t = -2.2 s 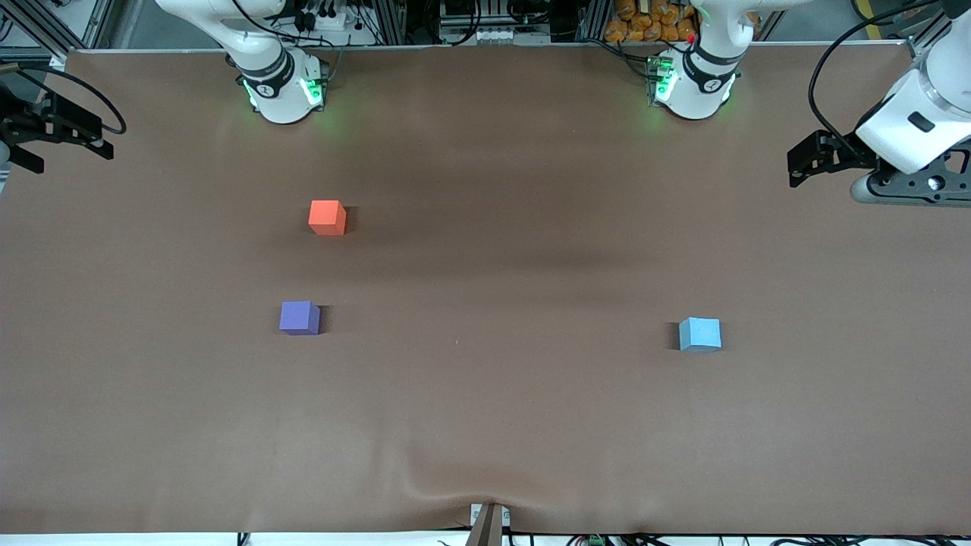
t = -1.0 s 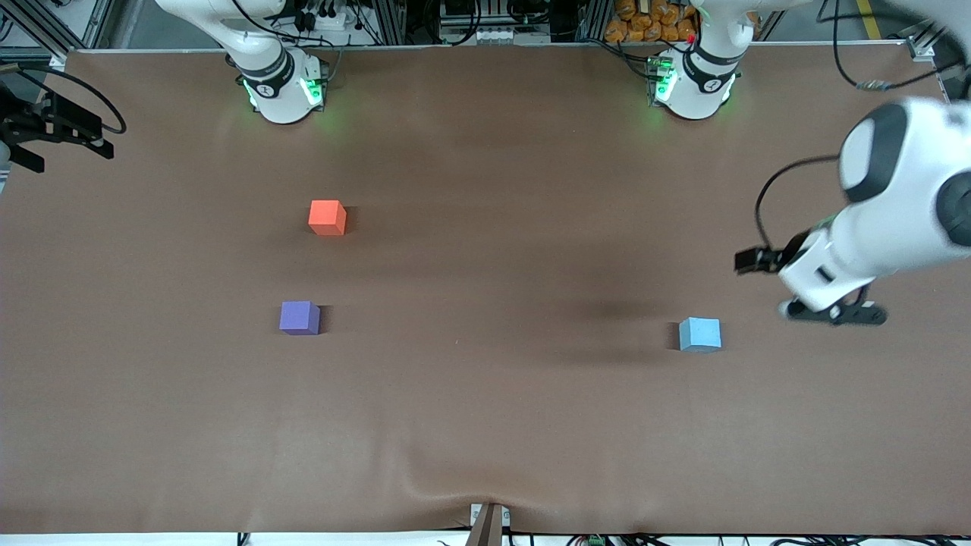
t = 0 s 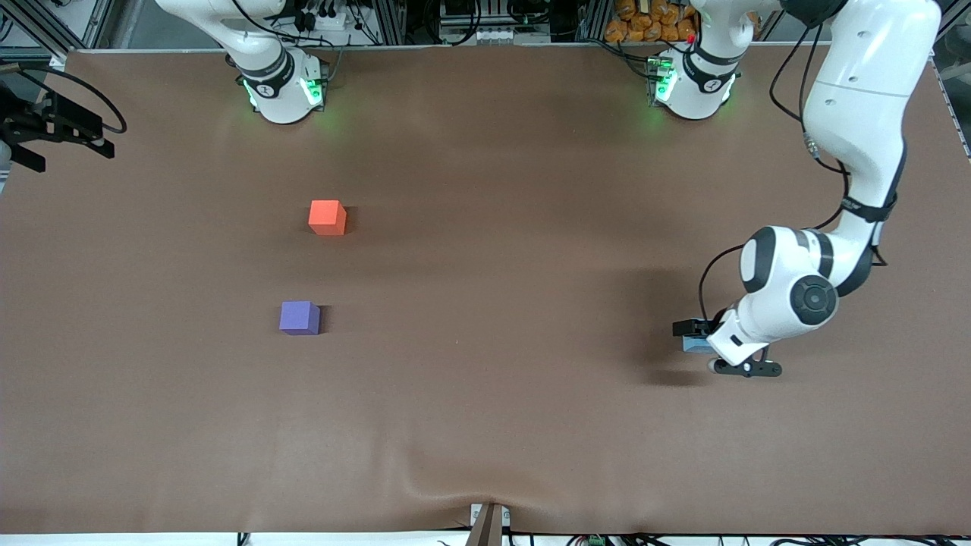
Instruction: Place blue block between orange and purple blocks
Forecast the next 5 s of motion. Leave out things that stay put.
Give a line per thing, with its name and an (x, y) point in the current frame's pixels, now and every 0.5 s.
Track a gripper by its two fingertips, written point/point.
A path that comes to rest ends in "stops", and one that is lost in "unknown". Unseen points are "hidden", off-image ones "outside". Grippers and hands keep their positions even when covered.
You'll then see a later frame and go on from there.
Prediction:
light blue block: (699, 334) (699, 334) (699, 335) (704, 353) (592, 316) (545, 294) (502, 273) (467, 256) stops
robot's left gripper: (685, 335)/(724, 337) (689, 336)/(729, 337) (682, 330)/(717, 331) (688, 349)/(714, 348) (577, 310)/(604, 306) (472, 261)/(498, 259) (448, 251)/(478, 250) (441, 251)/(484, 248) (571, 269)/(623, 252) (714, 275)/(772, 261) (774, 250)/(836, 257)
robot's right gripper: (47, 165)/(111, 152) (45, 165)/(108, 152) (45, 164)/(109, 152) (45, 164)/(108, 152) (45, 164)/(108, 152) (46, 164)/(108, 152) (46, 164)/(108, 152) (53, 172)/(114, 159) (119, 222)/(169, 211) (268, 251)/(316, 245) (385, 254)/(427, 256)

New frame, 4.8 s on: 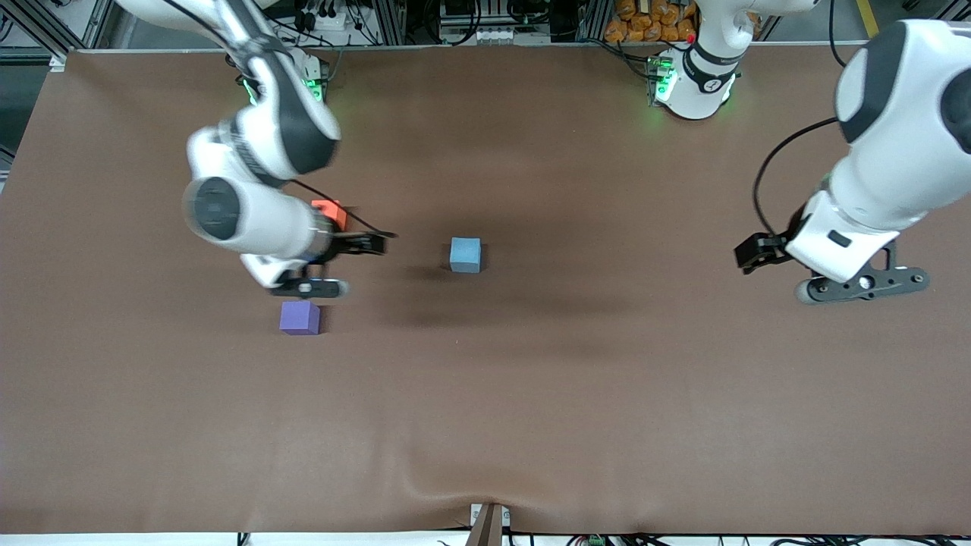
light blue block: (466, 255) (466, 255) (466, 255) (459, 259) (427, 261) (373, 263) (319, 264) stops
robot's left gripper: (747, 268)/(808, 261) (789, 231)/(849, 245) (745, 218)/(803, 228) (783, 206)/(847, 218) (813, 199)/(876, 203) (805, 201)/(868, 205) (809, 199)/(873, 207) (812, 195)/(878, 204) (813, 194)/(877, 203) (814, 194)/(880, 203) (819, 195)/(885, 203)
robot's right gripper: (338, 250)/(381, 250) (419, 262)/(459, 265) (440, 259)/(479, 260) (454, 257)/(483, 257) (386, 259)/(412, 260) (315, 256)/(341, 254) (296, 263)/(320, 261) (299, 268)/(323, 267) (300, 269)/(325, 268) (265, 264)/(307, 260) (103, 235)/(156, 230)

